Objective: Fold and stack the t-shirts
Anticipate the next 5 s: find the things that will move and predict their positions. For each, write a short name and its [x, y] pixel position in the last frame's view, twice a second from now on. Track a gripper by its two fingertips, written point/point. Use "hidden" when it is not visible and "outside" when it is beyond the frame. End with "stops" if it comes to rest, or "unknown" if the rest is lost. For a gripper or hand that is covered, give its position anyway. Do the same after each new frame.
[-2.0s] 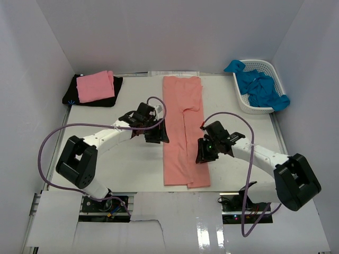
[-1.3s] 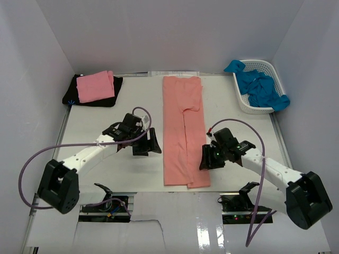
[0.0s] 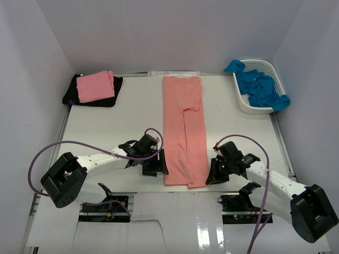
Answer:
salmon t-shirt: [185, 132] [185, 132] [185, 132] [185, 133] [184, 134] [184, 135] [184, 136] [183, 134] [183, 129] [183, 124] [183, 120]
robot's left gripper: [157, 175]/[168, 173] [161, 179]/[171, 177] [165, 180]/[173, 179] [168, 183]/[168, 183] [164, 185]/[164, 185] [164, 185]/[164, 185] [164, 185]/[164, 185] [165, 177]/[165, 177] [163, 167]/[163, 167] [165, 149]/[165, 149] [165, 132]/[165, 132]
robot's right gripper: [207, 183]/[207, 183] [207, 183]/[207, 183] [207, 183]/[207, 183] [207, 183]/[207, 183] [208, 183]/[208, 183] [206, 184]/[206, 185] [206, 187]/[206, 187] [204, 181]/[204, 181] [202, 169]/[202, 169] [201, 150]/[201, 150] [202, 136]/[202, 136]

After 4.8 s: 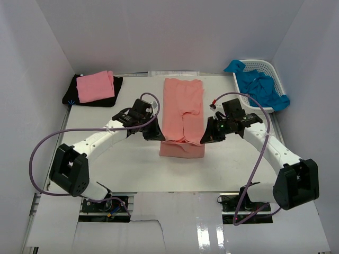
salmon t-shirt: [183, 121] [182, 119] [182, 117] [182, 116] [181, 115] [181, 114] [181, 113] stops
robot's left gripper: [164, 139]/[164, 139] [166, 129]/[166, 129] [166, 120]/[166, 120] [165, 119]/[165, 119] [166, 120]/[166, 120] [165, 116]/[165, 116] [164, 116]/[164, 116] [165, 113]/[166, 112] [162, 113]/[168, 110] [159, 109]/[167, 105] [157, 100]/[165, 97]
robot's right gripper: [201, 142]/[201, 142] [201, 133]/[201, 133] [202, 127]/[202, 127] [201, 123]/[201, 123] [199, 125]/[199, 125] [198, 121]/[198, 121] [198, 119]/[199, 119] [198, 117]/[198, 117] [197, 114]/[200, 115] [200, 114]/[206, 116] [197, 111]/[201, 113]

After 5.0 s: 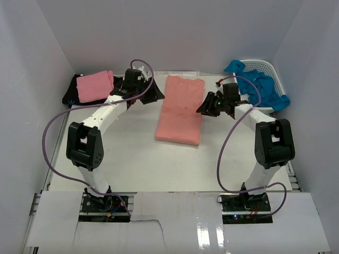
robot's left gripper: [157, 100]/[165, 97] [175, 125]/[176, 125] [182, 134]/[182, 134] [182, 141]/[182, 141] [182, 142]/[182, 142] [182, 143]/[182, 143] [181, 140]/[181, 140] [162, 126]/[169, 125] [152, 145]/[161, 142] [151, 139]/[160, 134] [152, 137]/[161, 133]
robot's right gripper: [197, 111]/[201, 113] [178, 118]/[178, 118] [174, 119]/[174, 119] [175, 121]/[175, 121] [177, 115]/[177, 115] [178, 99]/[178, 99] [187, 102]/[190, 103] [196, 146]/[204, 150] [195, 147]/[202, 154] [190, 139]/[196, 146] [194, 141]/[195, 142]

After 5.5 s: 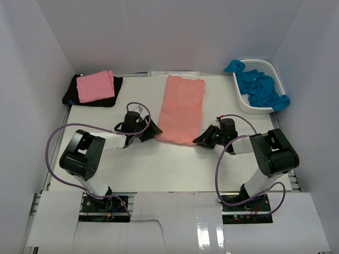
salmon t-shirt: [181, 111] [181, 111] [182, 110] [181, 109] [182, 109] [183, 109] [181, 111] [175, 122] [171, 130] [173, 130] [172, 127]
robot's left gripper: [154, 136]/[162, 132] [153, 139]/[161, 134] [156, 139]/[163, 133] [157, 140]/[161, 136] [157, 137]/[161, 133] [155, 136]/[160, 133] [157, 132]/[157, 132] [153, 147]/[153, 147] [149, 165]/[149, 165] [151, 158]/[151, 158] [150, 147]/[150, 147]
robot's right gripper: [194, 141]/[194, 141] [194, 141]/[194, 141] [194, 139]/[194, 139] [193, 137]/[193, 137] [193, 137]/[193, 137] [193, 137]/[193, 137] [193, 137]/[193, 137] [194, 151]/[194, 151] [196, 162]/[196, 162] [197, 155]/[197, 155] [194, 142]/[194, 142]

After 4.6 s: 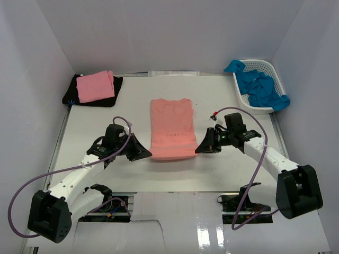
salmon t-shirt: [173, 130] [172, 126] [171, 124] [171, 123] [171, 120] [172, 117] [172, 113] [172, 110] [173, 108] [173, 106] [172, 104]
robot's left gripper: [151, 154]/[151, 154] [149, 146]/[149, 146] [149, 138]/[149, 138] [150, 128]/[150, 128] [151, 119]/[151, 119] [153, 112]/[153, 112] [154, 104]/[154, 104] [155, 100]/[155, 100] [156, 97]/[156, 97] [154, 96]/[154, 96] [150, 95]/[158, 86]
robot's right gripper: [196, 151]/[196, 151] [193, 140]/[193, 140] [191, 136]/[191, 136] [190, 129]/[190, 129] [189, 122]/[189, 122] [190, 115]/[190, 115] [189, 107]/[190, 107] [189, 101]/[189, 101] [190, 96]/[190, 96] [188, 93]/[188, 93] [184, 83]/[186, 90]

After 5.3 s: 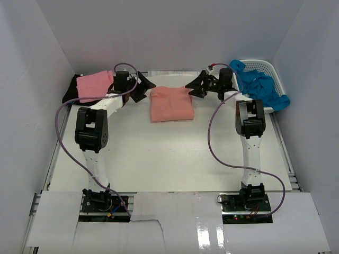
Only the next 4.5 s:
salmon t-shirt: [172, 104] [172, 104] [172, 104] [172, 106] [178, 131] [174, 124] [170, 114] [166, 105] [166, 113] [170, 128]
robot's left gripper: [146, 95]/[155, 85] [140, 90]/[151, 83] [149, 109]/[160, 103] [156, 110]/[157, 109] [161, 133]/[161, 133] [158, 147]/[158, 147] [153, 125]/[153, 125] [149, 99]/[149, 99] [151, 115]/[151, 115] [147, 131]/[154, 126]
robot's right gripper: [186, 86]/[189, 92] [190, 91]/[198, 95] [188, 101]/[196, 106] [187, 112]/[188, 112] [194, 137]/[194, 138] [194, 144]/[204, 147] [196, 143]/[207, 145] [198, 142]/[209, 144] [198, 139]/[210, 140] [198, 138]/[210, 140]

